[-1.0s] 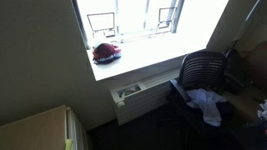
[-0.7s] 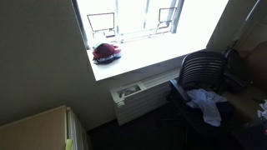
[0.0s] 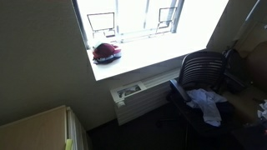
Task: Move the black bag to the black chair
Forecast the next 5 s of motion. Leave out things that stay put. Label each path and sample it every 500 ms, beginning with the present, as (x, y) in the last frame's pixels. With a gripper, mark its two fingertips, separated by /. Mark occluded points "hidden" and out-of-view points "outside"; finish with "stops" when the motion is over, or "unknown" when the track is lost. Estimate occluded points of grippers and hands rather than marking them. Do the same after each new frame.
robot gripper: outside outside (251, 50)/(259, 54) (236, 45)/(245, 51) (233, 47)/(242, 53) (228, 56)/(238, 60) (227, 60)/(237, 63) (226, 64)/(235, 66) (225, 67)/(234, 70) (228, 68)/(232, 70) (229, 67)/(231, 68)

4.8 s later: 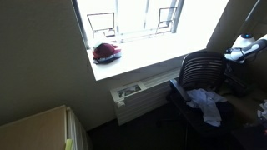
black backpack: (234, 72) (235, 69) (238, 54) (238, 36) (235, 23) (243, 29) (237, 55) (224, 69) (211, 84) (205, 89) (203, 90)
robot gripper: (229, 69)/(232, 70) (229, 64)/(231, 65) (239, 38)/(241, 39) (246, 20)/(248, 22) outside outside (250, 26)/(252, 27) (225, 45)/(228, 46) (201, 64)/(204, 66) (198, 70)/(200, 71) (200, 68)/(206, 74)

